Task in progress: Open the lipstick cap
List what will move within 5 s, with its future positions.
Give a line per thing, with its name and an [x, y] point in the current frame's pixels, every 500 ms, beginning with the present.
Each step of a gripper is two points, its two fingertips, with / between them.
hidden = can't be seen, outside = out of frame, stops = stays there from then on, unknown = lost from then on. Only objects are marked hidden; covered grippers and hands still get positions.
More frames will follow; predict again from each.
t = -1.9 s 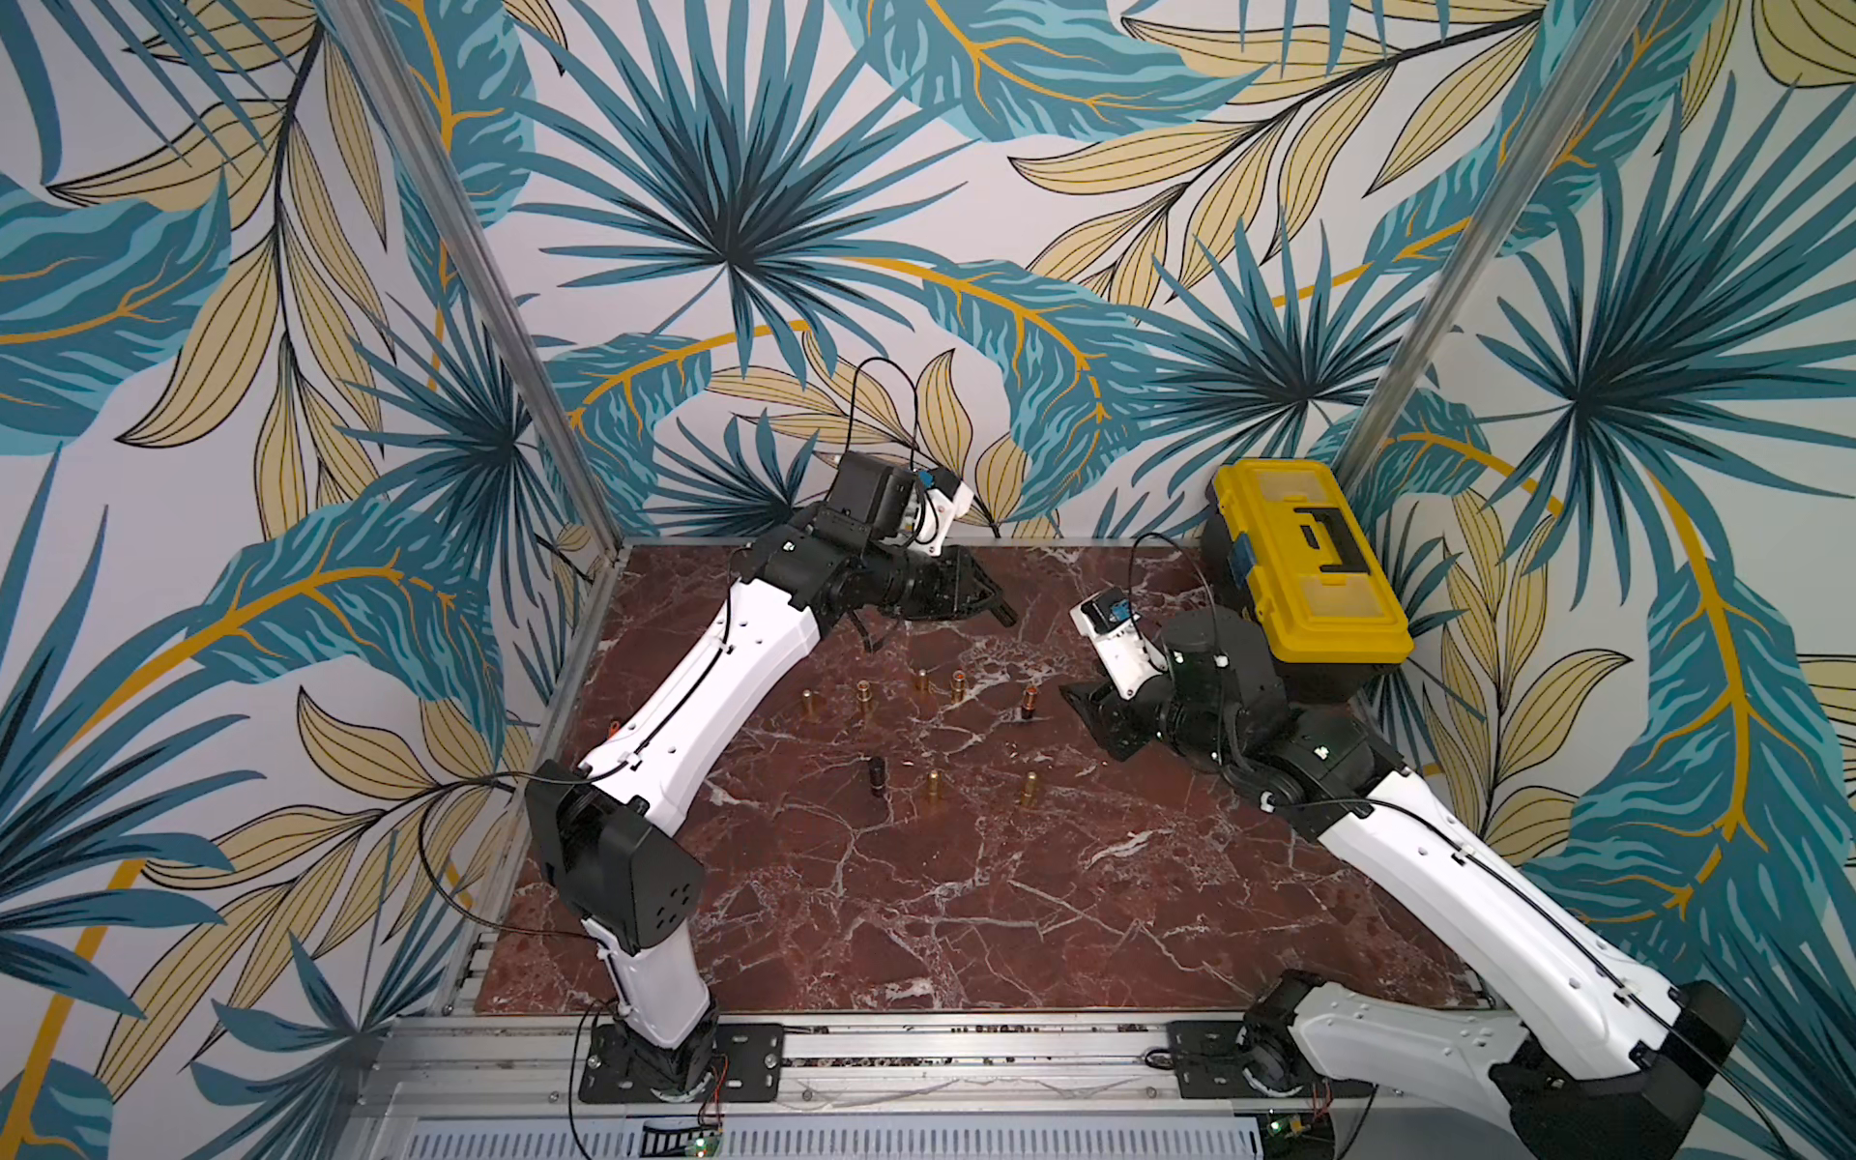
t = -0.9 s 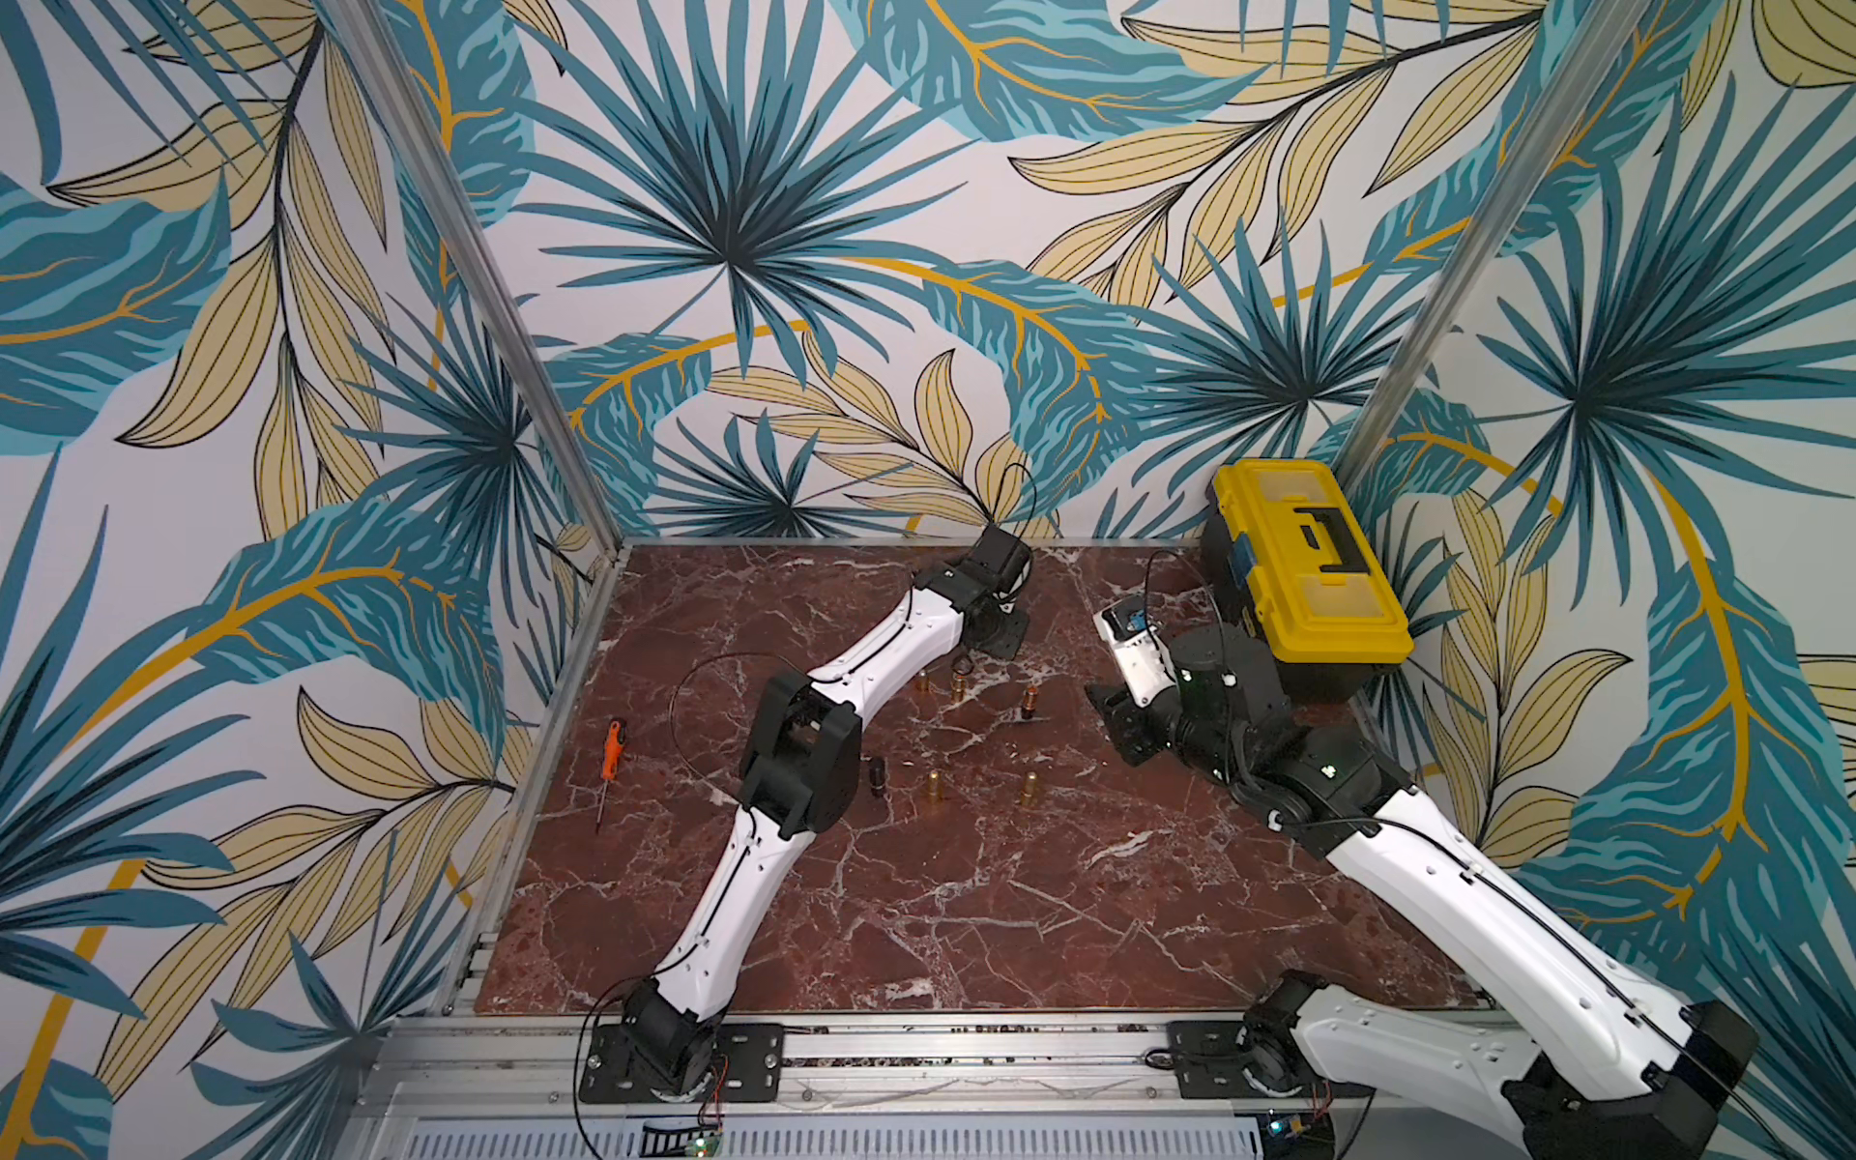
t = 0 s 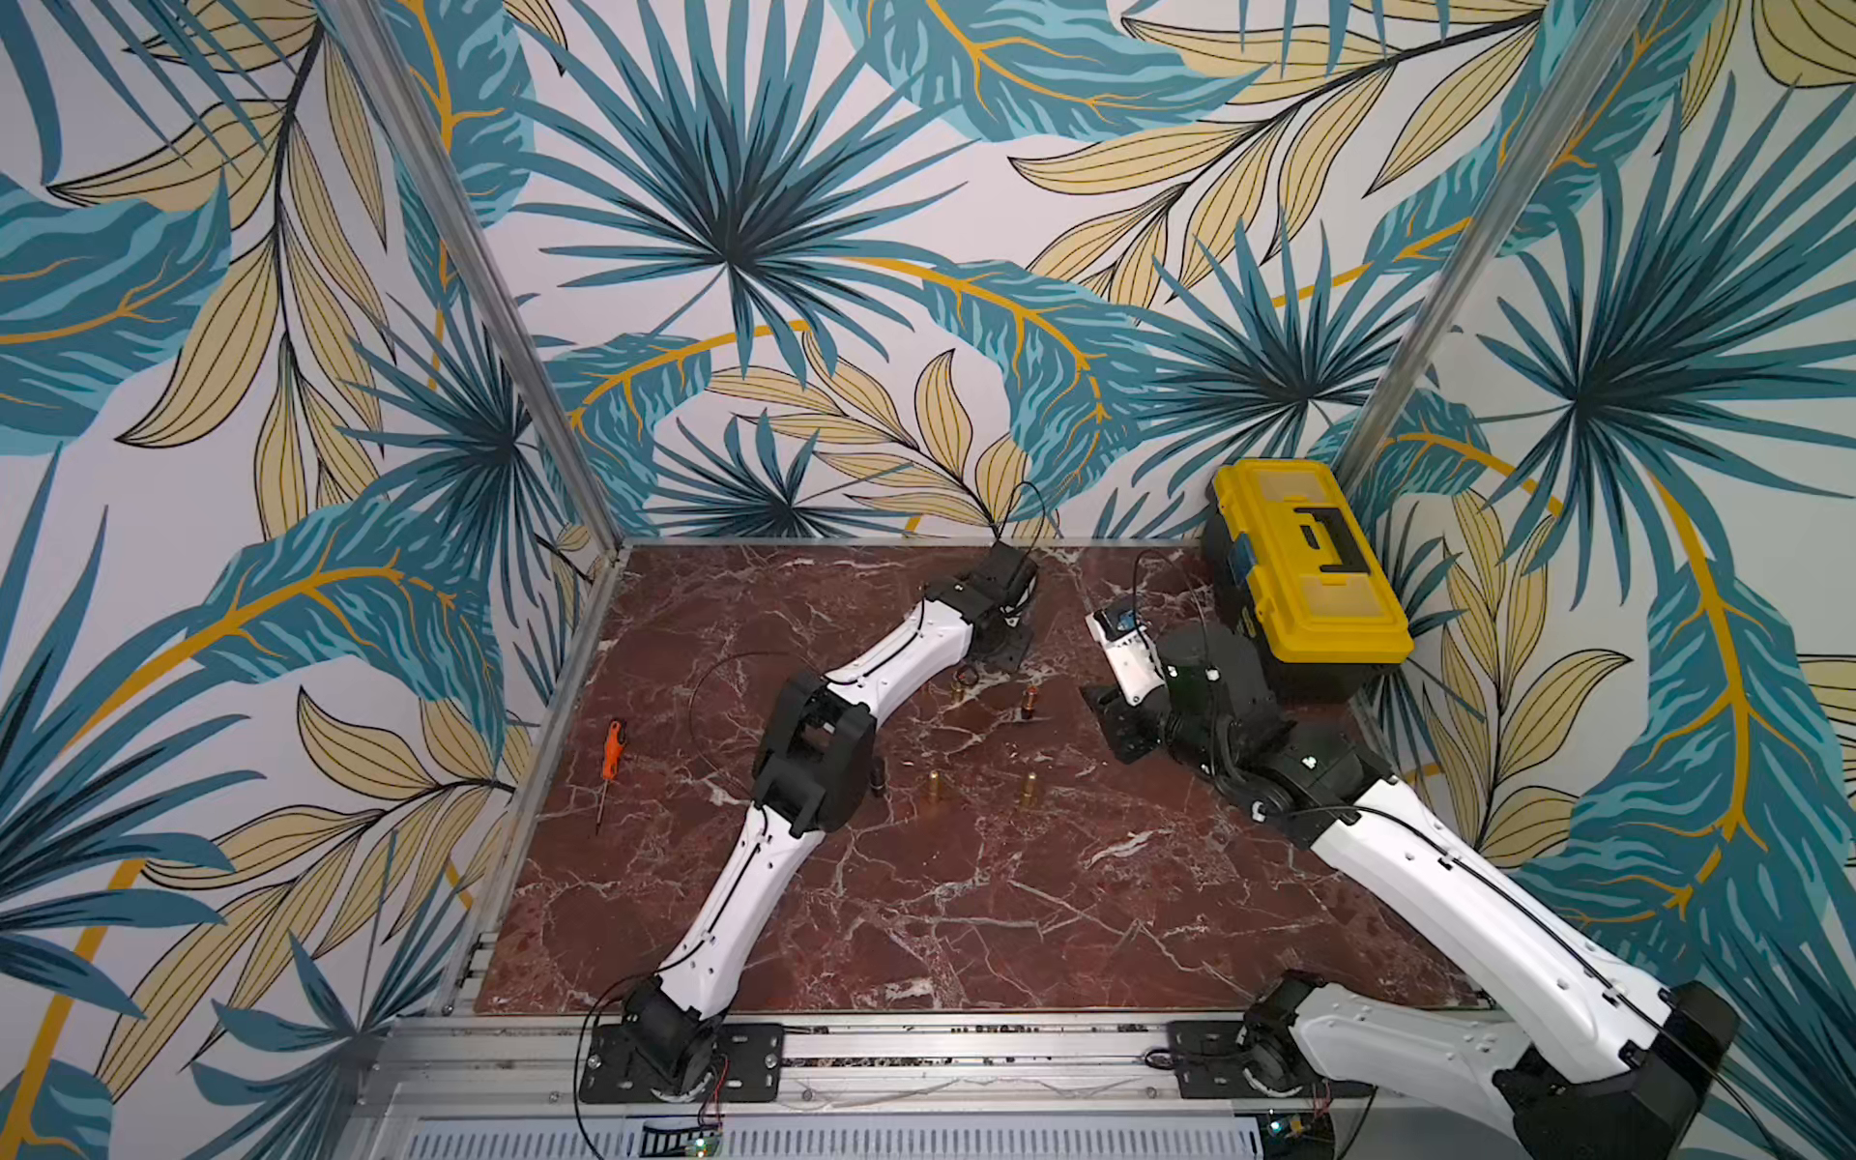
black lipstick cap: [876, 771] [876, 771] [876, 771] [876, 771] [876, 771] [876, 771] [875, 769] [875, 745] [882, 713] stops
black lipstick body: [876, 783] [876, 783] [876, 783] [876, 783] [876, 783] [876, 783] [875, 781] [878, 754] [890, 720] stops
left gripper: [989, 658]/[1009, 655] [983, 650]/[1015, 647] [919, 708]/[954, 708] [858, 764]/[896, 766] [864, 768]/[891, 771] [867, 768]/[886, 771] [866, 766]/[883, 769] [868, 744]/[883, 742] [876, 717]/[888, 708] stops
right gripper: [1082, 693]/[1099, 681] [1076, 693]/[1093, 681] [1043, 686]/[1062, 672] [1012, 679]/[1032, 664] [1012, 679]/[1032, 664] [1012, 680]/[1032, 666] [1011, 686]/[1031, 672] [992, 714]/[1011, 698] [950, 746]/[967, 728] [910, 748]/[927, 728] [898, 739]/[915, 720]

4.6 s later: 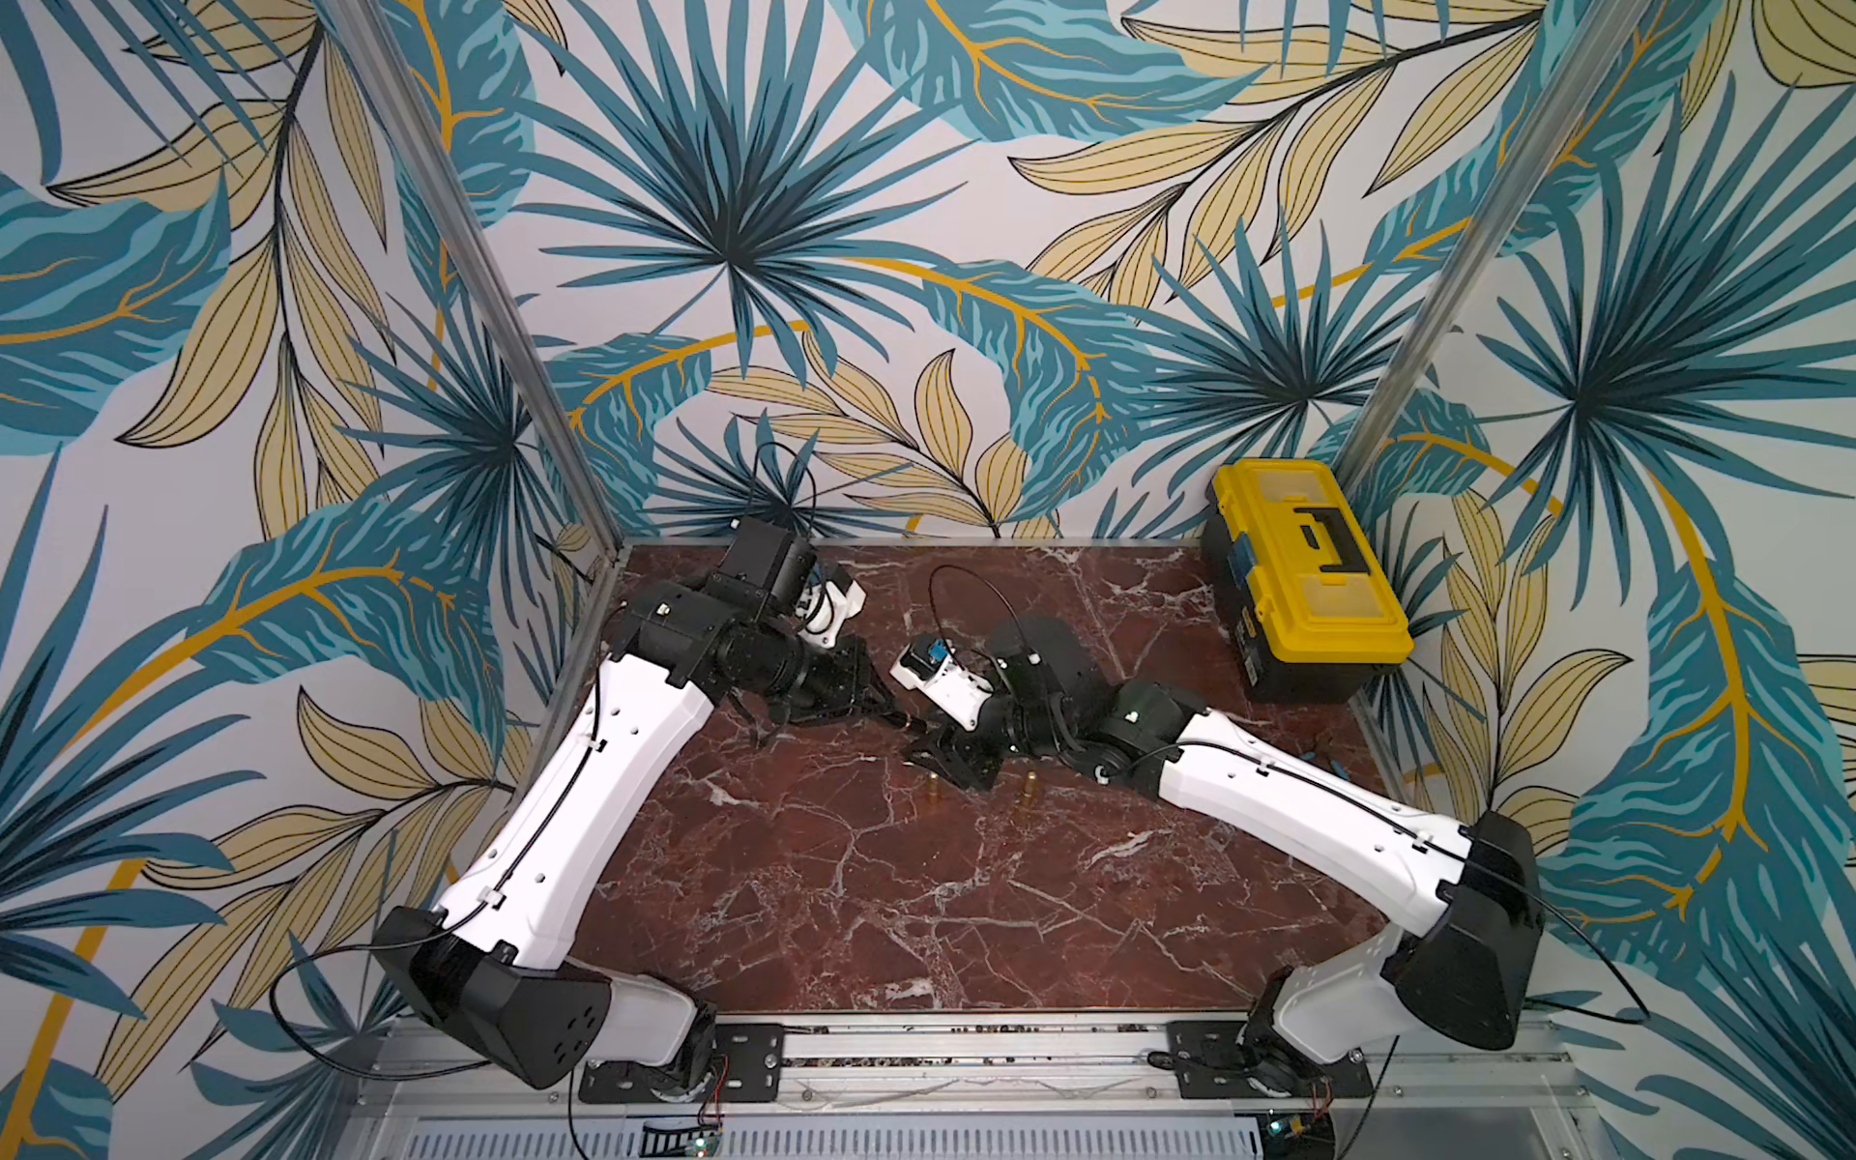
black lipstick cap: [893, 713] [891, 709] [888, 708] [883, 705] [860, 685] [818, 721] [804, 767] [811, 780] stops
left gripper: [887, 719]/[899, 708] [885, 714]/[897, 703] [882, 713]/[894, 702] [877, 711]/[889, 699] [856, 691]/[866, 680] [812, 723]/[826, 715] [796, 767]/[813, 763] [802, 782]/[819, 779] [801, 786]/[825, 783] [800, 780]/[834, 775] [844, 737]/[864, 724]
right gripper: [902, 748]/[919, 728] [897, 736]/[914, 718] [896, 727]/[909, 714] [894, 725]/[905, 713] [909, 725]/[920, 713] stops

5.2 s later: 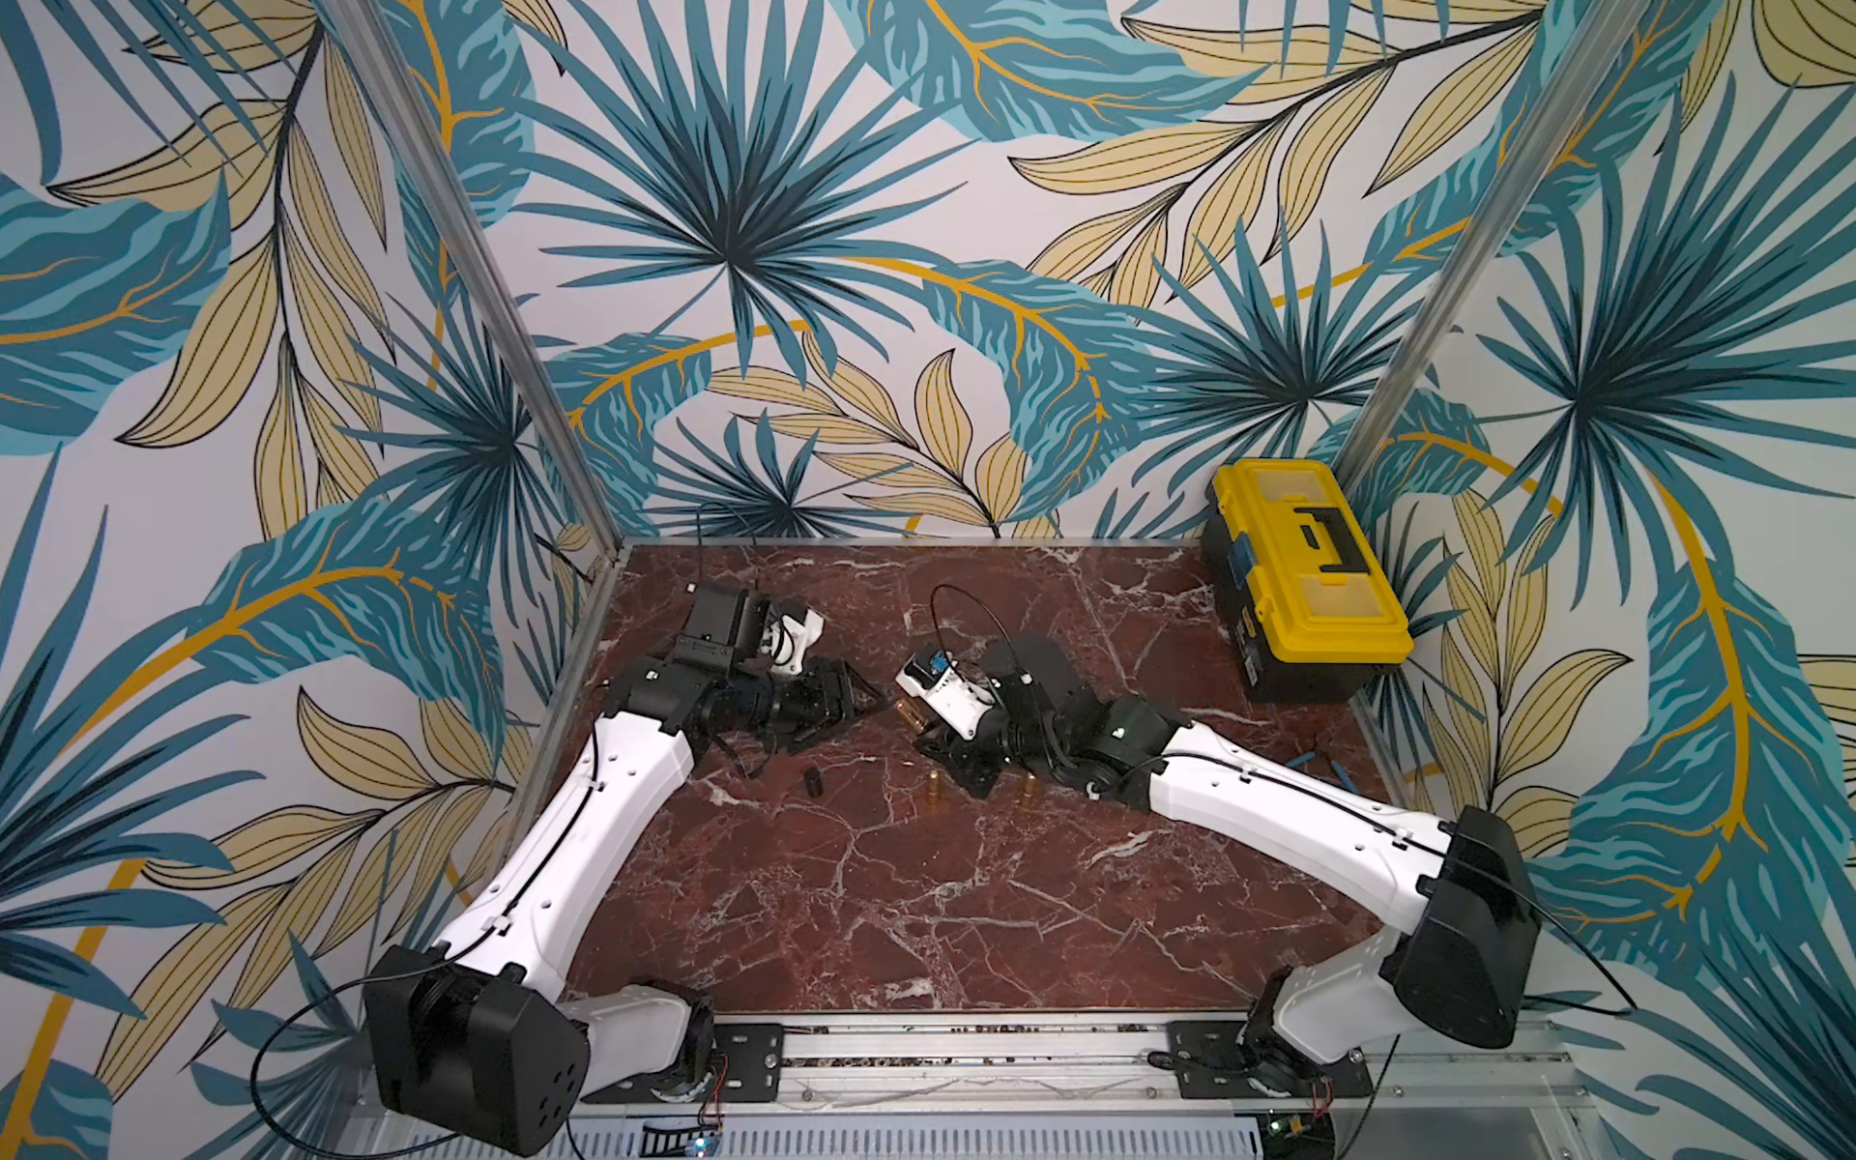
black lipstick body: [908, 710] [898, 712] [887, 708] [882, 708] [882, 708] [885, 708] [873, 757] [867, 777] [867, 777] [867, 777] hidden
left gripper: [873, 710]/[882, 693] [883, 710]/[893, 692] [879, 715]/[891, 698] [876, 714]/[886, 701] [875, 711]/[884, 699] [873, 705]/[882, 693] [864, 751]/[882, 748] [858, 771]/[876, 771] [858, 780]/[876, 780] stops
right gripper: [908, 722]/[919, 710] [898, 724]/[910, 712] [889, 720]/[901, 708] [885, 722]/[899, 708] [890, 733]/[907, 713] [902, 745]/[919, 725] [945, 722]/[963, 705] stops

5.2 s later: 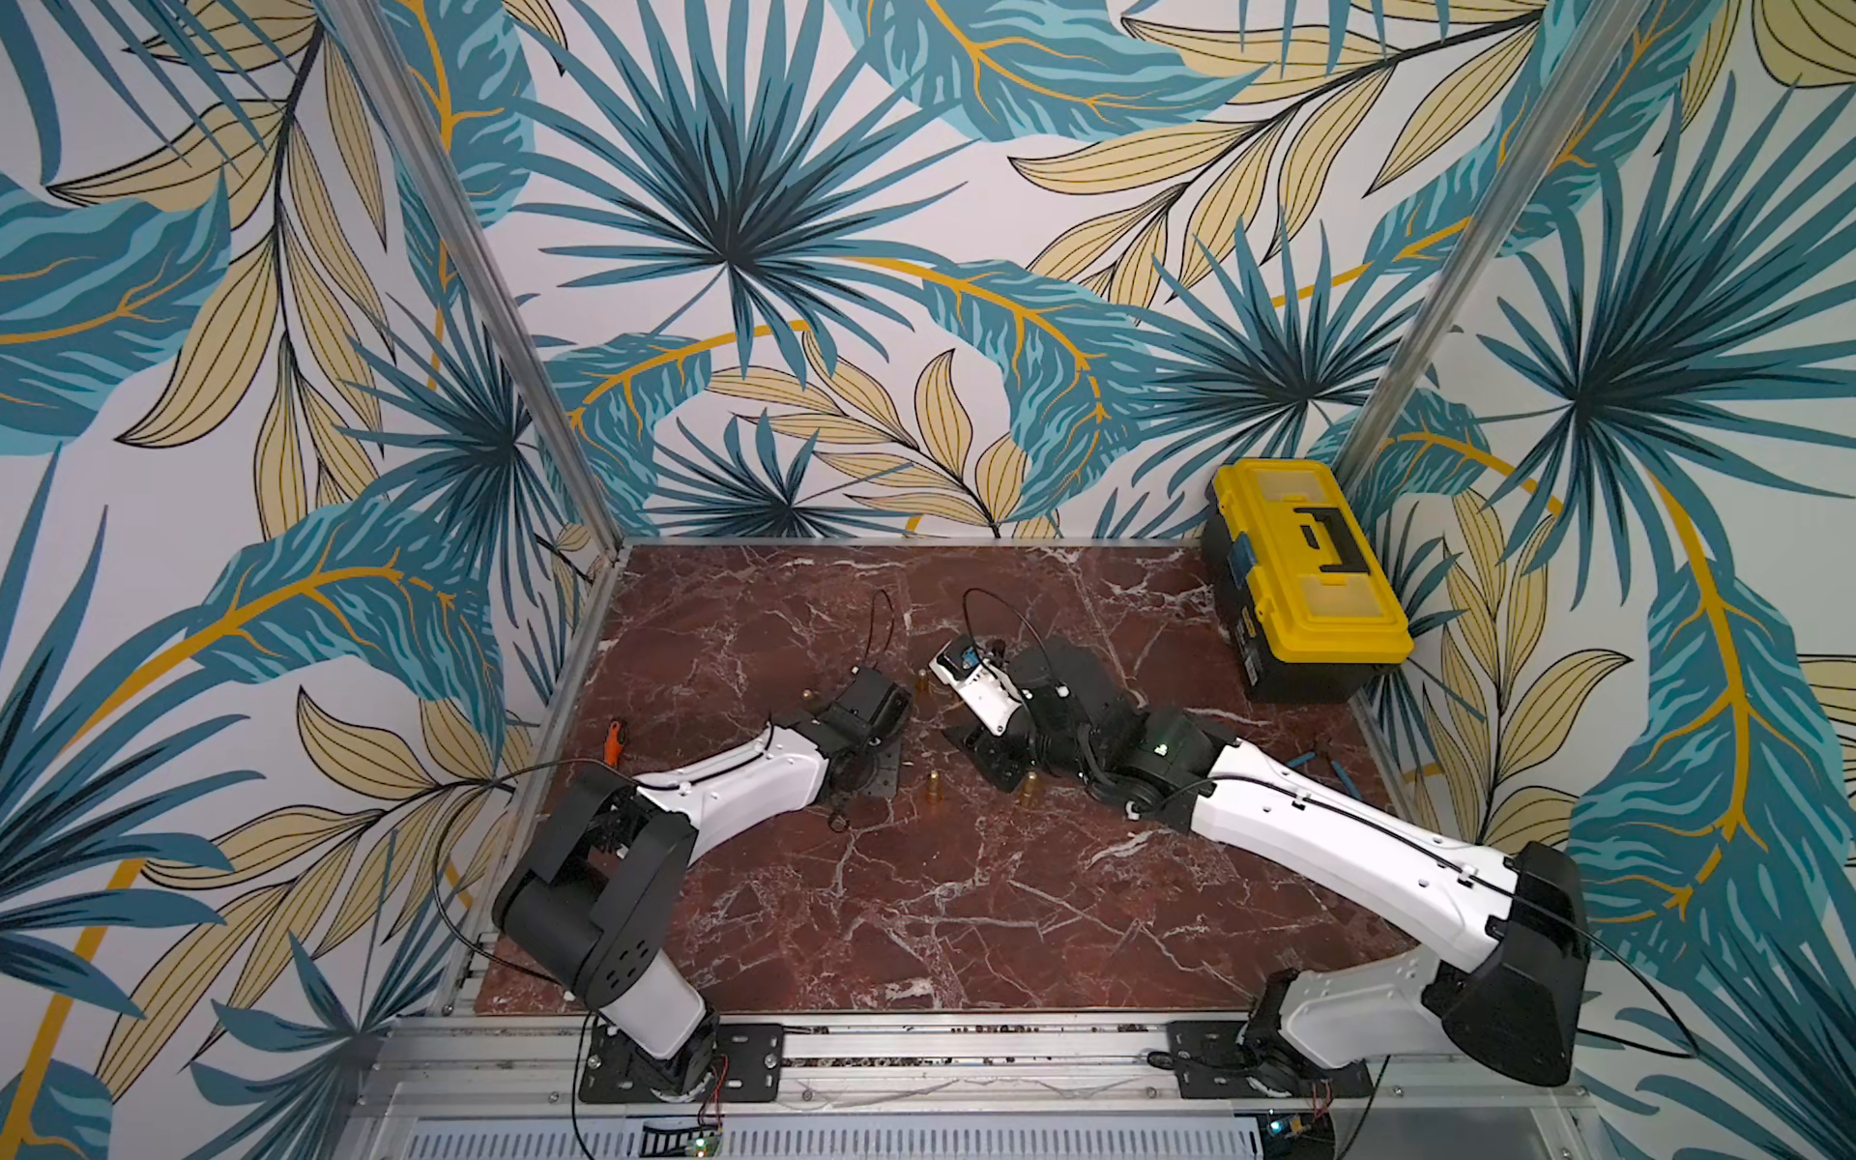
gold lipstick body: [934, 780] [934, 780] [934, 780] [934, 780] [934, 780] [934, 780] [934, 780] [934, 780] [936, 747] [943, 704] [945, 702]
gold lipstick cap: [934, 792] [934, 792] [934, 792] [934, 792] [934, 792] [934, 792] [934, 792] [934, 792] [940, 756] [953, 710] [957, 710]
left gripper: [855, 789]/[882, 789] [853, 792]/[885, 792] [876, 731]/[908, 728] [922, 738]/[956, 738] [925, 760]/[963, 763] [923, 776]/[955, 779] [923, 783]/[948, 786] [925, 783]/[942, 786] [928, 751]/[942, 748] [936, 709]/[946, 698] [940, 708]/[948, 696]
right gripper: [940, 734]/[957, 716] [940, 737]/[957, 719] [945, 734]/[963, 716] [979, 736]/[999, 721] [1012, 734]/[1032, 719] [1012, 732]/[1032, 717] [1012, 731]/[1032, 716] [1012, 731]/[1032, 716] [1003, 742]/[1023, 728] [982, 756]/[1001, 740] [959, 745]/[976, 728]

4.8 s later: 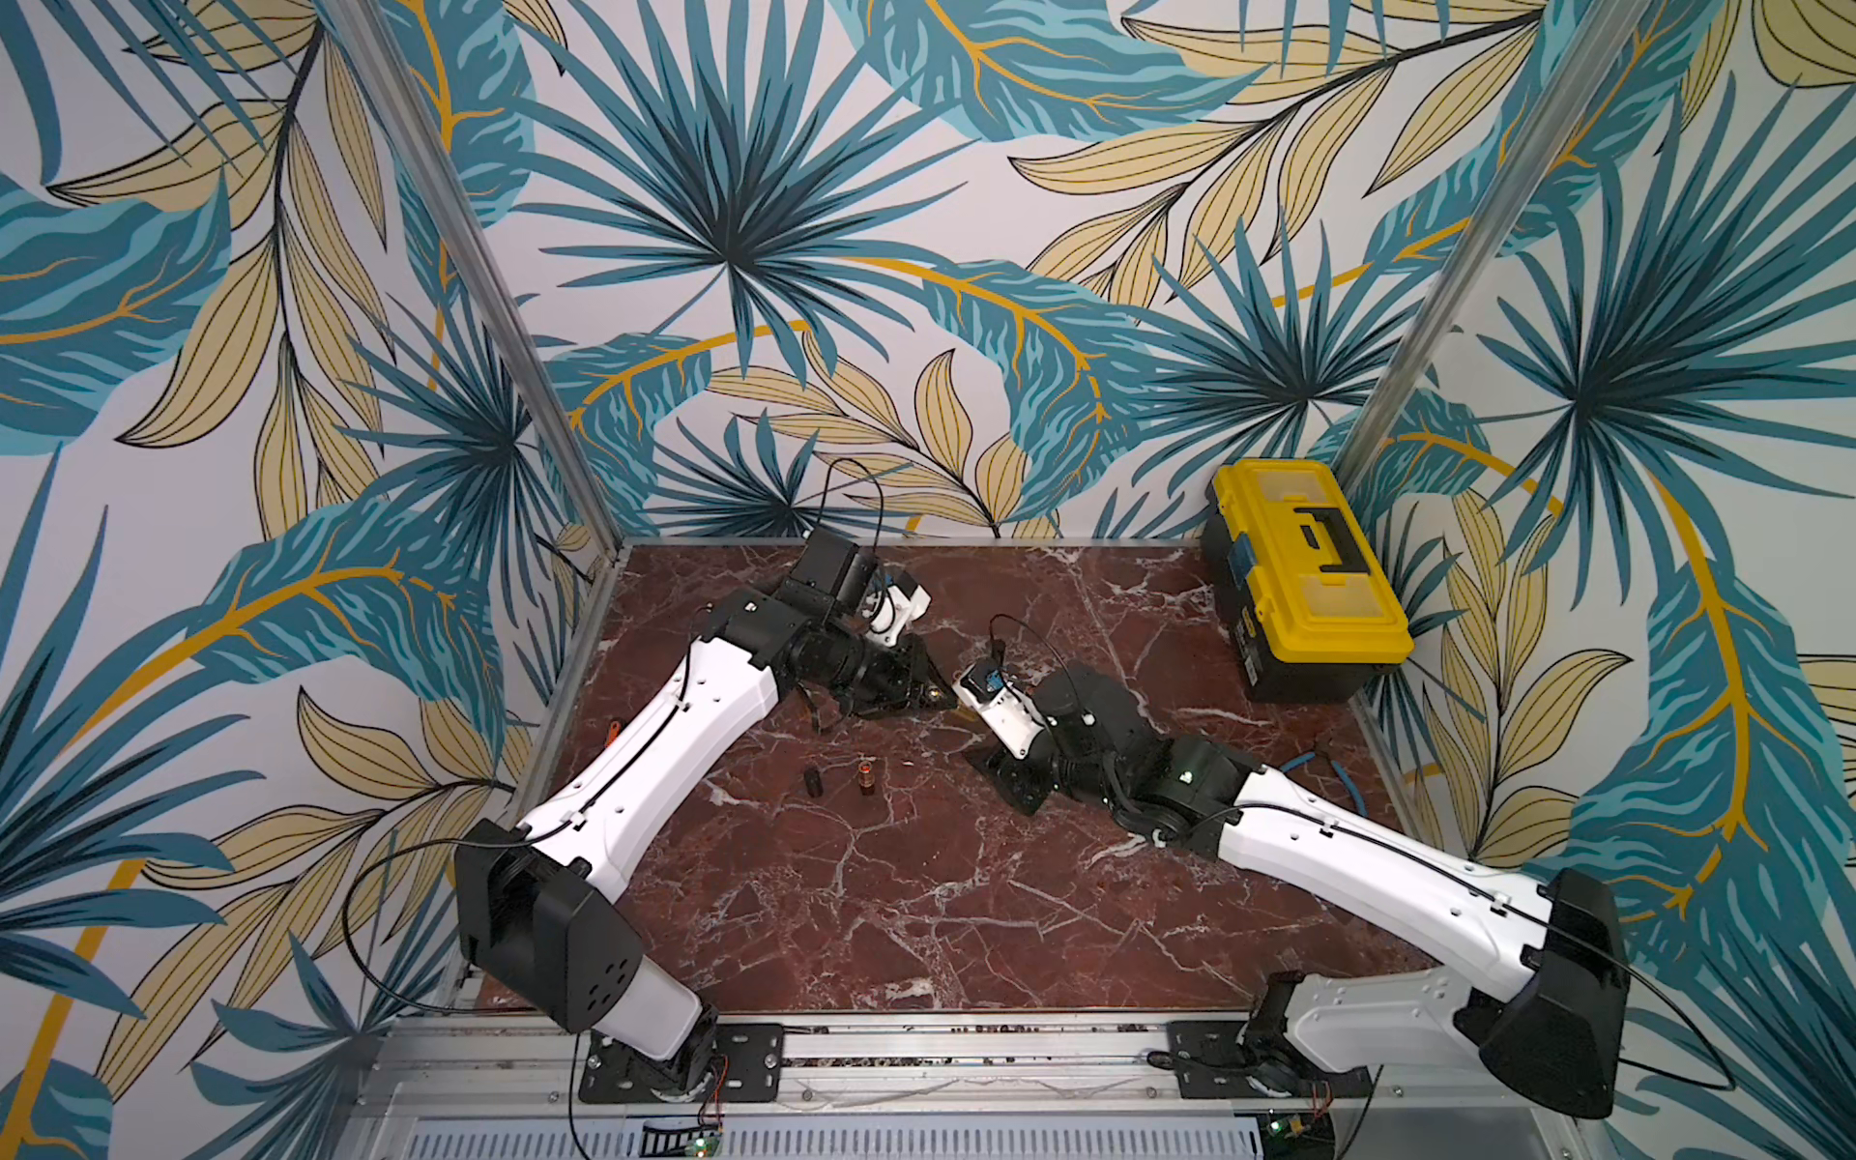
gold lipstick body: [948, 702] [942, 702] [939, 704] [937, 702] [925, 681] [919, 676] [919, 685] hidden hidden hidden hidden
gold lipstick cap: [960, 710] [953, 711] [950, 713] [948, 710] [960, 722] [971, 728] [986, 713] [996, 709] stops
left gripper: [942, 708]/[951, 696] [936, 708]/[945, 697] [933, 710]/[942, 698] [931, 708]/[940, 696] [919, 684]/[928, 676] [914, 679]/[922, 667] [911, 688]/[925, 681] [919, 721]/[935, 717] [931, 758]/[948, 758] [932, 771]/[949, 771] [927, 771]/[952, 773]
right gripper: [963, 754]/[980, 737] [953, 735]/[970, 717] [948, 726]/[963, 710] [945, 719]/[957, 708] [960, 731]/[971, 719] [971, 737]/[983, 725] [986, 725]/[998, 713] [996, 721]/[1008, 709] stops

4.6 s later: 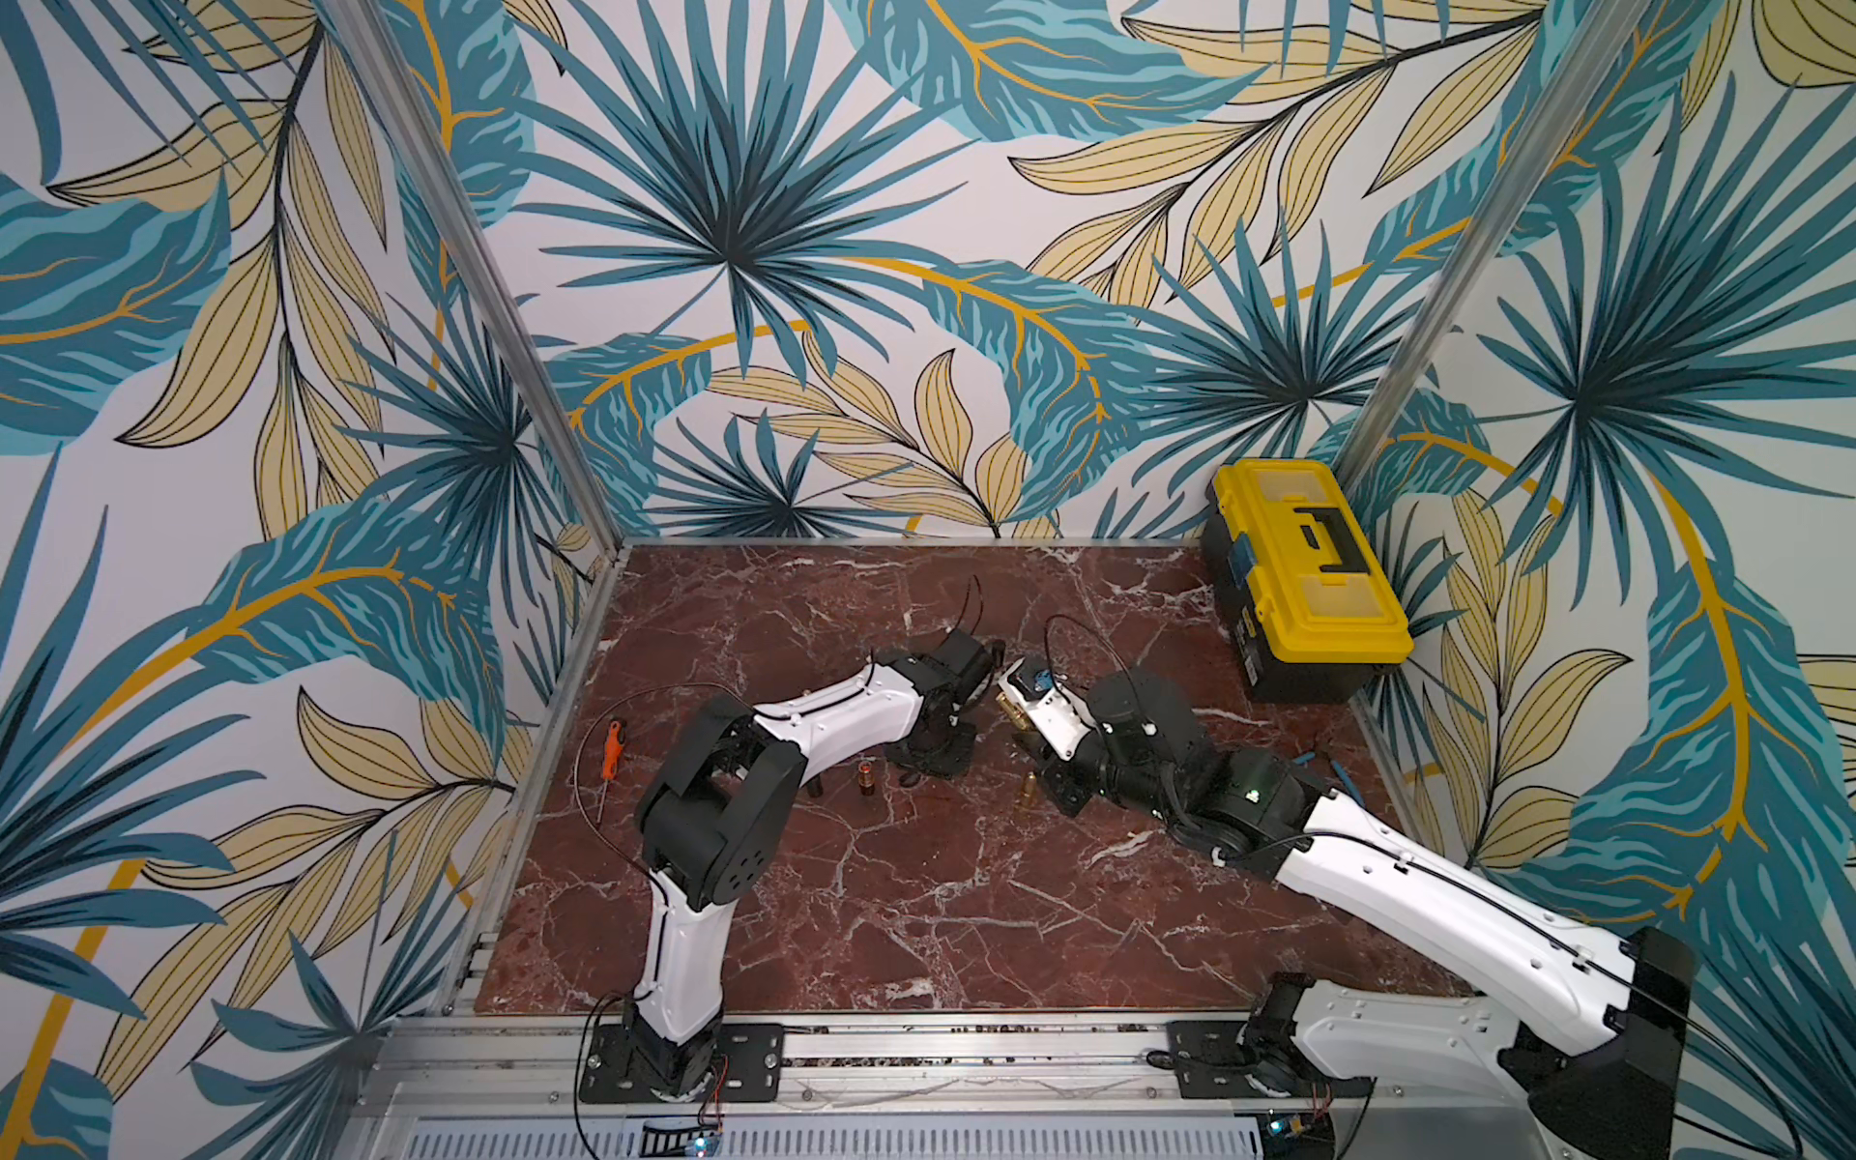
gold lipstick cap: [1009, 708] [1009, 708] [1009, 711] [1000, 724] [981, 719] [969, 712] [964, 710] [963, 709] [961, 706] hidden hidden
left gripper: [931, 771]/[948, 771] [926, 771]/[953, 773] [923, 762]/[959, 765] [949, 715]/[970, 705] [962, 706]/[974, 689] [957, 713]/[972, 697] [954, 712]/[966, 700] [954, 710]/[963, 700] [952, 704]/[965, 695] [959, 722]/[975, 718] [973, 761]/[990, 760]
right gripper: [1009, 719]/[1021, 708] [1009, 719]/[1021, 708] [1009, 723]/[1021, 711] [1000, 736]/[1012, 724] [981, 731]/[992, 719] [969, 724]/[980, 712] [964, 723]/[977, 710] [965, 728]/[983, 712] [1002, 729]/[1023, 713] [1037, 727]/[1057, 713] [1053, 725]/[1074, 713]

